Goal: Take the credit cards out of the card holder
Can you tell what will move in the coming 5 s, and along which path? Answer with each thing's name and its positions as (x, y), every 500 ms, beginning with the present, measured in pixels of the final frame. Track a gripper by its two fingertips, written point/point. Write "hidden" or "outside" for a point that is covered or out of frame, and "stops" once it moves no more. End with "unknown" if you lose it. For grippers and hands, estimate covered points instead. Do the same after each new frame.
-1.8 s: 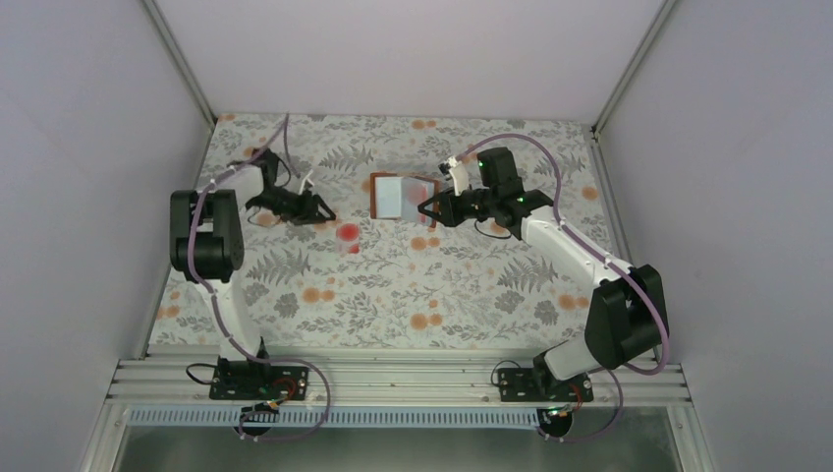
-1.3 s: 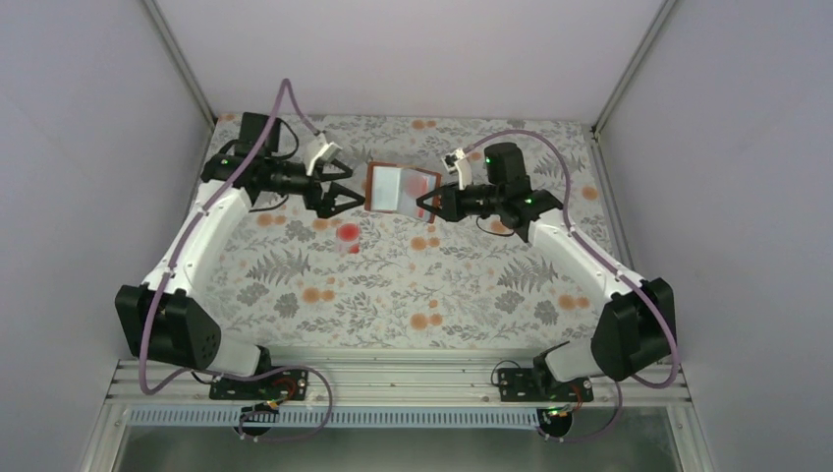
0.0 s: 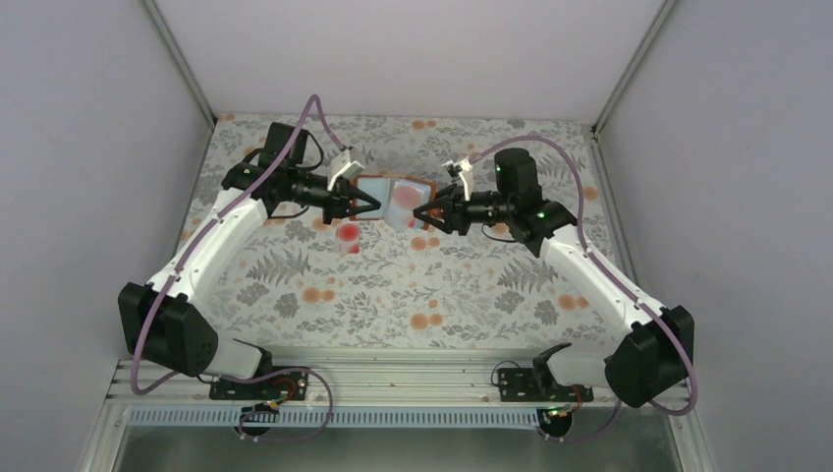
brown card holder with blue sleeves: (393, 200) (393, 198) (390, 200) (386, 202) (402, 198) (419, 194) (431, 189) (386, 187) stops
white card with red circles: (407, 203) (407, 200) (404, 201) (400, 203) hidden hidden hidden hidden (393, 194) stops
robot's left gripper: (380, 203)/(380, 203) (380, 204)/(380, 205) (378, 207)/(379, 214) (377, 200)/(381, 213) (380, 208)/(380, 208) (377, 205)/(378, 209) (371, 193)/(377, 208) (402, 217)/(405, 234) (359, 185)/(373, 201) (321, 163)/(339, 175) (378, 180)/(383, 194)
robot's right gripper: (415, 211)/(421, 204) (410, 210)/(415, 204) (392, 212)/(393, 211) (388, 212)/(389, 211) (400, 215)/(404, 209) (406, 212)/(407, 210) (444, 197)/(448, 197) (397, 196)/(400, 196) (392, 198)/(395, 197) (399, 196)/(402, 195) (399, 197)/(402, 196)

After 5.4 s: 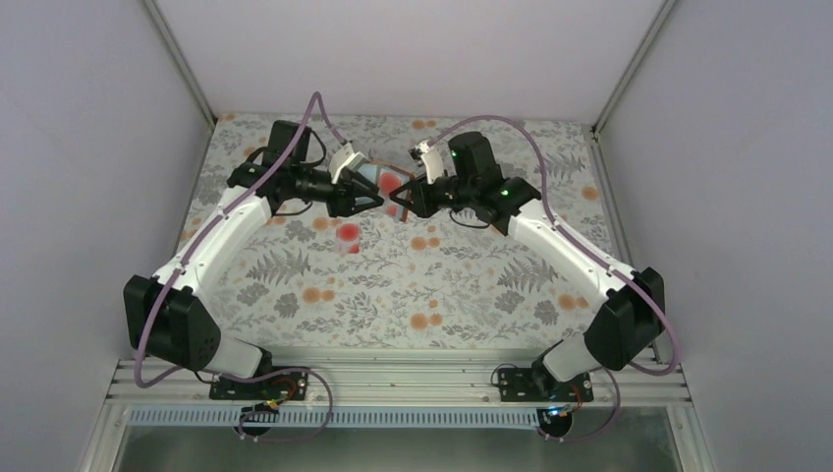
brown card holder with blue sleeves: (384, 188) (381, 190) (377, 201) (375, 200) (376, 200) (377, 200) (378, 201) (379, 202) stops
white card with red circles: (392, 192) (388, 196) (387, 205) (383, 203) (379, 202) (377, 203) (375, 203) (372, 203) (380, 209) stops
robot's left gripper: (378, 191)/(382, 200) (376, 193)/(379, 202) (376, 203)/(376, 203) (372, 201)/(372, 201) (368, 200)/(368, 200) (367, 200)/(367, 200) (365, 200)/(365, 200) (362, 200)/(362, 200) (369, 206)/(369, 206) (372, 210)/(372, 210) (365, 204)/(365, 204)
robot's right gripper: (392, 195)/(394, 193) (388, 200)/(390, 198) (388, 208)/(390, 206) (385, 211)/(387, 207) (387, 215)/(391, 209) (392, 212)/(393, 210) (393, 214)/(396, 209) (398, 212)/(399, 210) stops

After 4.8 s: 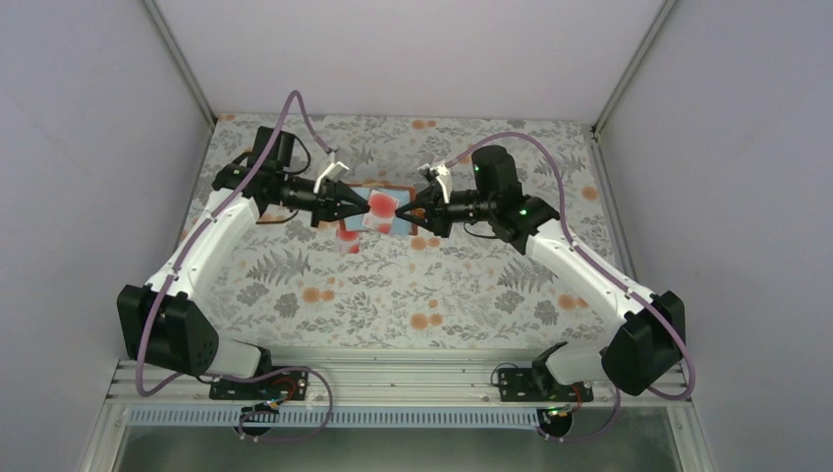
brown card holder with blue sleeves: (379, 209) (384, 207) (419, 192) (425, 193) (423, 195) (416, 198) (408, 201) (401, 203) (397, 203) stops
white card with red circles: (380, 213) (371, 206) (352, 218) (350, 231) (350, 235) stops
robot's left gripper: (368, 206)/(368, 206) (360, 200)/(360, 200) (335, 210)/(335, 210) (343, 230)/(343, 230) (344, 232)/(344, 232) (337, 235)/(344, 231) (332, 185)/(349, 190) (364, 185)/(375, 205) (382, 204)/(383, 207) stops
robot's right gripper: (397, 211)/(398, 209) (403, 208)/(404, 207) (443, 190)/(445, 189) (440, 197)/(442, 196) (439, 198)/(441, 198) (437, 199)/(439, 199) (431, 201)/(433, 200) (417, 205)/(419, 204) (415, 206)/(416, 204) (417, 210)/(424, 200) (412, 212)/(418, 205)

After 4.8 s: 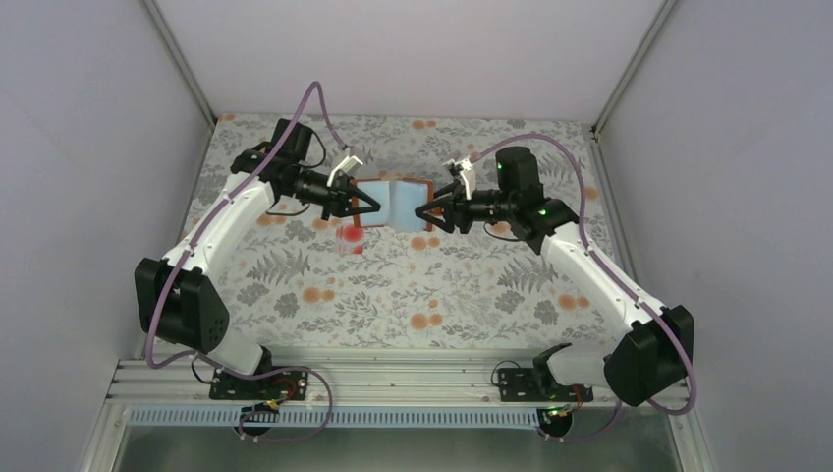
brown card holder with blue sleeves: (393, 203) (388, 205) (382, 204) (386, 205) (388, 206) (388, 207) (388, 204) (386, 191) (373, 193) (379, 191) (391, 185)
robot's left gripper: (380, 205)/(380, 206) (379, 209)/(379, 210) (383, 204)/(385, 219) (383, 212)/(384, 213) (383, 213)/(383, 214) (383, 215)/(383, 215) (384, 214)/(384, 217) (376, 193)/(386, 220) (374, 184)/(388, 209) (357, 181)/(367, 194) (343, 175)/(357, 192)
robot's right gripper: (416, 211)/(423, 201) (395, 215)/(397, 212) (389, 213)/(390, 212) (395, 214)/(402, 203) (416, 208)/(420, 202) (407, 210)/(412, 205) (391, 213)/(393, 211) (395, 192)/(396, 192) (378, 199)/(380, 198) (384, 198)/(386, 197) (404, 193)/(405, 192)

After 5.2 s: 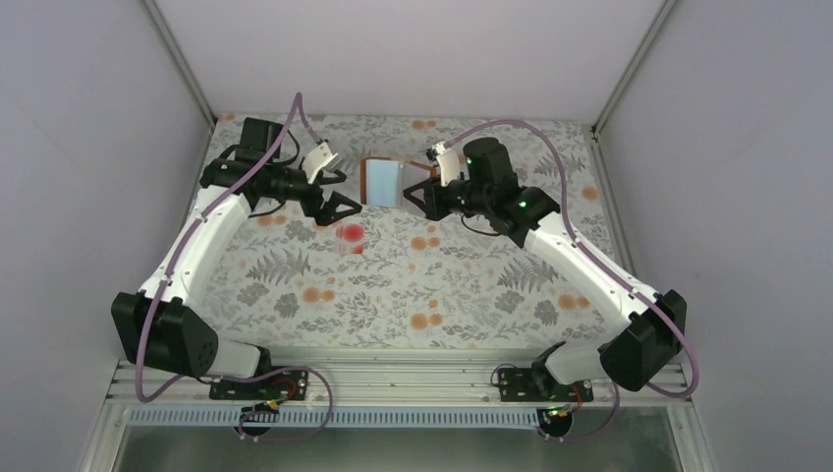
brown card holder with blue sleeves: (397, 184) (389, 191) (381, 198) (378, 200) (378, 200) (375, 201) (375, 199) (376, 197) (377, 195) (420, 190) (395, 189)
robot's left gripper: (346, 178)/(361, 207) (370, 185)/(376, 211) (372, 206)/(372, 207) (371, 209)/(371, 209) (370, 210)/(370, 211) (370, 200)/(370, 222) (372, 200)/(375, 214) (373, 210)/(373, 211) (372, 212)/(373, 213) (352, 187)/(363, 203) (377, 202)/(378, 216)
robot's right gripper: (407, 191)/(408, 191) (392, 202)/(393, 201) (398, 214)/(407, 198) (406, 200)/(415, 190) (384, 208)/(391, 198) (383, 204)/(383, 203) (380, 205)/(381, 204) (392, 209)/(397, 198) (396, 206)/(396, 204) (447, 187)/(449, 187) (402, 198)/(404, 197)

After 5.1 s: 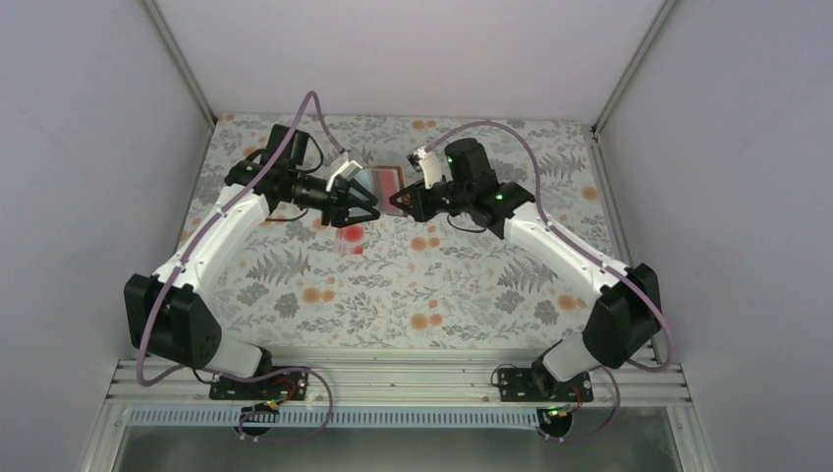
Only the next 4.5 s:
brown card holder with blue sleeves: (379, 189) (374, 193) (374, 196) (376, 196) (377, 195) (376, 185) (379, 169) (382, 164) (379, 178) (375, 188)
robot's left gripper: (378, 202)/(379, 214) (374, 197)/(375, 205) (369, 189)/(369, 199) (365, 185)/(366, 200) (376, 193)/(376, 204) (375, 187)/(372, 197) (378, 163)/(380, 176) (376, 162)/(376, 162) (347, 143)/(360, 175) (358, 172)/(359, 192)
robot's right gripper: (391, 199)/(393, 198) (387, 205)/(388, 204) (389, 209)/(390, 207) (393, 210)/(394, 208) (393, 209)/(394, 208) (393, 203)/(393, 201) (393, 183)/(393, 182) (399, 181)/(400, 179) (406, 192)/(407, 190) (404, 200)/(404, 198)

